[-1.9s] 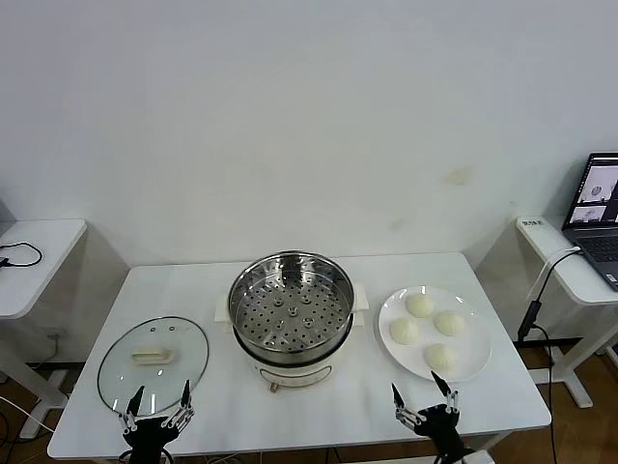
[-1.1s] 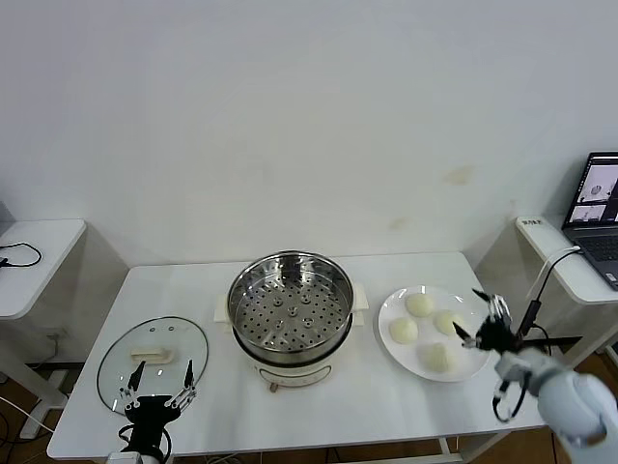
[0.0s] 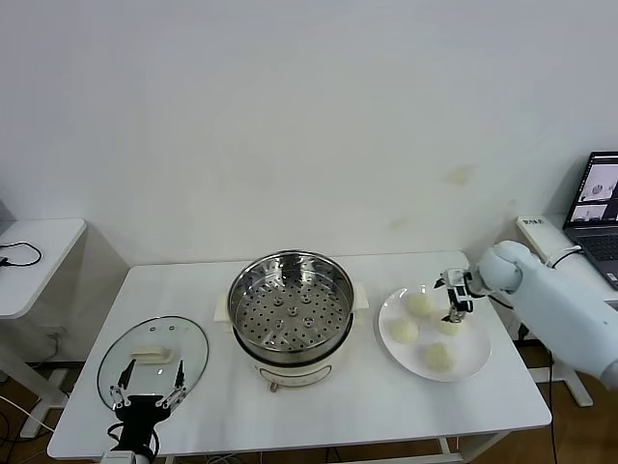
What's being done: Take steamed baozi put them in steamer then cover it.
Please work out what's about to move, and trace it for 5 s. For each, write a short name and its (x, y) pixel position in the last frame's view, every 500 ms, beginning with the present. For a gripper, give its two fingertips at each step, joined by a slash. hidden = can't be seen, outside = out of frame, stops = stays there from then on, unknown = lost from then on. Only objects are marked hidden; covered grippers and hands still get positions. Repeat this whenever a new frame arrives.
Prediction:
white baozi: (420, 305) (420, 305) (420, 305) (418, 305) (425, 289) (393, 246) (324, 243) (293, 265) (285, 277) stops
robot's left gripper: (134, 361)/(181, 362) (132, 361)/(179, 362) (131, 362)/(178, 364) (130, 364)/(177, 366) (128, 362)/(175, 365) (126, 358)/(174, 360) (115, 359)/(164, 361) (104, 362)/(154, 363) (102, 361)/(152, 361) (102, 360)/(153, 361) (104, 353)/(155, 355)
robot's right gripper: (437, 288)/(442, 319) (427, 288)/(432, 317) (420, 292)/(425, 318) (422, 295)/(426, 316) (426, 278)/(429, 299) (389, 233)/(394, 256) (315, 236)/(326, 260) (282, 259)/(300, 278) (275, 271)/(298, 284) (272, 271)/(302, 284) (288, 251)/(316, 275)

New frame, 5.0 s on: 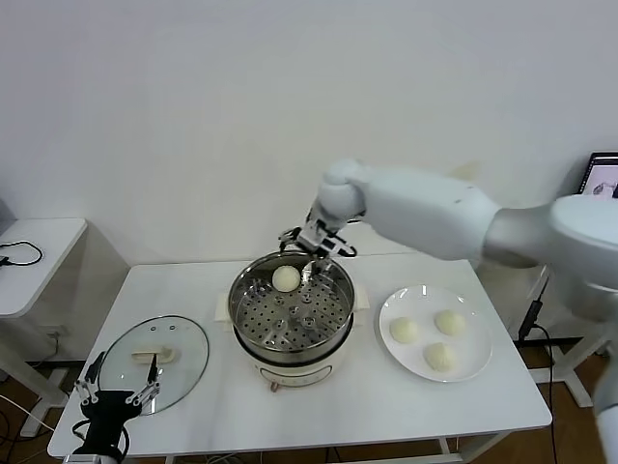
white baozi: (404, 331) (404, 331) (404, 331) (404, 331) (404, 331) (405, 322) (407, 308) (377, 284) (324, 253) (266, 284) (254, 307)
robot's left gripper: (104, 353)/(155, 355) (108, 344)/(158, 347) (99, 346)/(149, 349) (93, 349)/(143, 351) (91, 350)/(142, 352) (91, 350)/(142, 352) (93, 348)/(144, 349) (97, 344)/(148, 347) (93, 346)/(144, 348) (87, 346)/(139, 347) (85, 346)/(137, 346)
robot's right gripper: (288, 251)/(316, 275) (375, 255)/(393, 288) (412, 289)/(427, 323) (410, 305)/(422, 337) (404, 317)/(415, 347) (403, 320)/(410, 344) (406, 307)/(413, 329) (395, 258)/(401, 282) (322, 242)/(327, 269) (269, 274)/(272, 300) (259, 295)/(260, 320)

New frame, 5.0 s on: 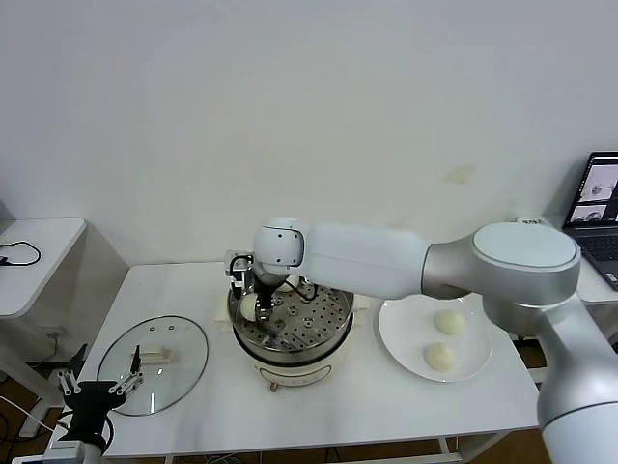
white baozi: (439, 357) (439, 357) (439, 357) (439, 357) (439, 357) (439, 357) (438, 355) (428, 335) (405, 291) (361, 263) (320, 296)
robot's left gripper: (85, 346)/(137, 346) (83, 345)/(136, 346) (93, 343)/(145, 345) (103, 346)/(154, 348) (99, 350)/(150, 353) (93, 351)/(145, 353) (92, 351)/(144, 353) (93, 349)/(145, 351) (94, 346)/(146, 349) (87, 349)/(140, 351) (77, 349)/(131, 350)
robot's right gripper: (259, 295)/(260, 320) (266, 283)/(267, 318) (333, 265)/(342, 300) (420, 294)/(433, 331) (449, 331)/(462, 367) (449, 340)/(460, 375) (440, 343)/(448, 372) (438, 334)/(445, 359) (427, 281)/(433, 307) (357, 252)/(367, 279) (299, 289)/(317, 312)

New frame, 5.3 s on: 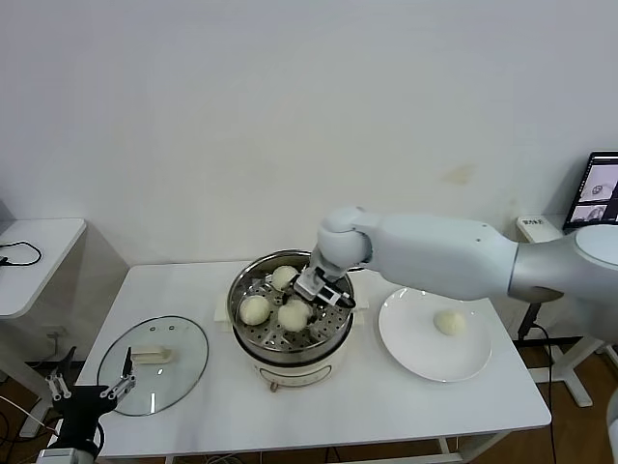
white baozi: (295, 315) (289, 329) stops
white baozi: (449, 322) (449, 322) (449, 322) (449, 322) (449, 322) (449, 322) (449, 322) (449, 322) (448, 321) (450, 311) (426, 271)
robot's left gripper: (74, 348)/(129, 349) (73, 350)/(128, 350) (73, 347)/(128, 347) (78, 341)/(131, 343) (88, 337)/(140, 340) (84, 340)/(137, 344) (80, 342)/(134, 345) (78, 344)/(132, 346) (78, 345)/(132, 347) (78, 344)/(132, 346) (85, 337)/(137, 341)
robot's right gripper: (286, 306)/(308, 325) (279, 324)/(306, 338) (275, 308)/(309, 327) (310, 265)/(337, 292) (403, 262)/(418, 296) (455, 290)/(466, 323) (460, 304)/(468, 336) (451, 306)/(458, 336) (450, 311)/(456, 336) (452, 306)/(457, 328) (433, 260)/(438, 284)

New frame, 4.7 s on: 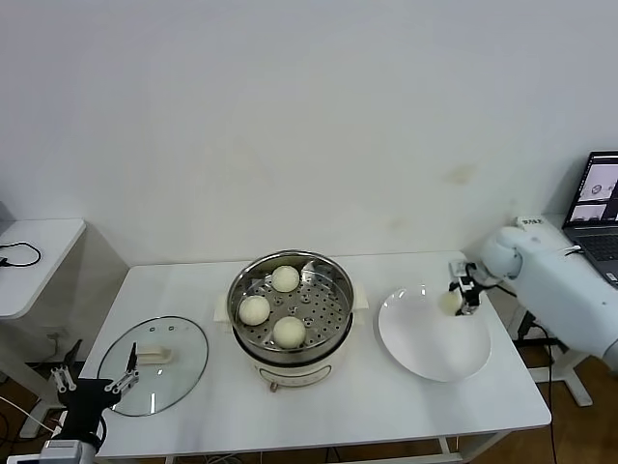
white baozi: (452, 302) (408, 250) (333, 260) (311, 287) (315, 300) stops
robot's left gripper: (80, 341)/(134, 344) (88, 336)/(140, 339) (86, 336)/(139, 339) (85, 338)/(138, 340) (86, 338)/(138, 340) (85, 336)/(138, 338) (91, 335)/(142, 337) (93, 334)/(144, 337) (84, 327)/(128, 341) (120, 344)/(136, 367) (140, 336)/(147, 360)
robot's right gripper: (451, 292)/(457, 315) (408, 240)/(413, 266) (336, 248)/(340, 276) (317, 275)/(318, 302) (320, 287)/(321, 313) (321, 272)/(321, 307) (331, 247)/(324, 283) (358, 214)/(331, 245) (456, 253)/(416, 265) (513, 318)/(469, 319) (538, 345)/(492, 343)

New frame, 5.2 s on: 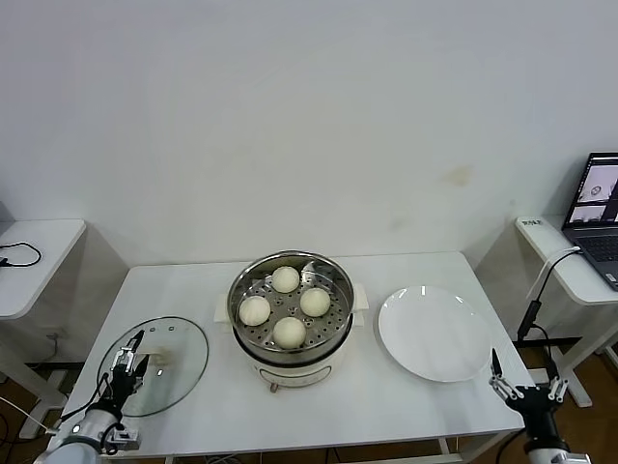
glass lid with cream handle: (153, 365) (153, 364) (153, 361) (151, 359) (139, 355) (131, 336) (160, 304) (225, 291) (259, 291) (275, 295) (291, 299)
robot's left gripper: (141, 331)/(148, 355) (142, 320)/(149, 344) (142, 319)/(149, 340) (147, 329)/(150, 336) (139, 326)/(140, 328) (109, 309)/(110, 311) (141, 266)/(143, 268) (213, 251)/(215, 254) (275, 253)/(275, 255) (296, 262)/(296, 264) (291, 262)/(291, 264)
robot's right gripper: (541, 351)/(494, 349) (537, 360)/(491, 358) (530, 365)/(485, 363) (525, 366)/(480, 364) (522, 363)/(477, 362) (517, 359)/(472, 360) (503, 358)/(460, 361) (487, 359)/(445, 365) (475, 363)/(434, 370) (471, 365)/(431, 372) (468, 369)/(428, 377)

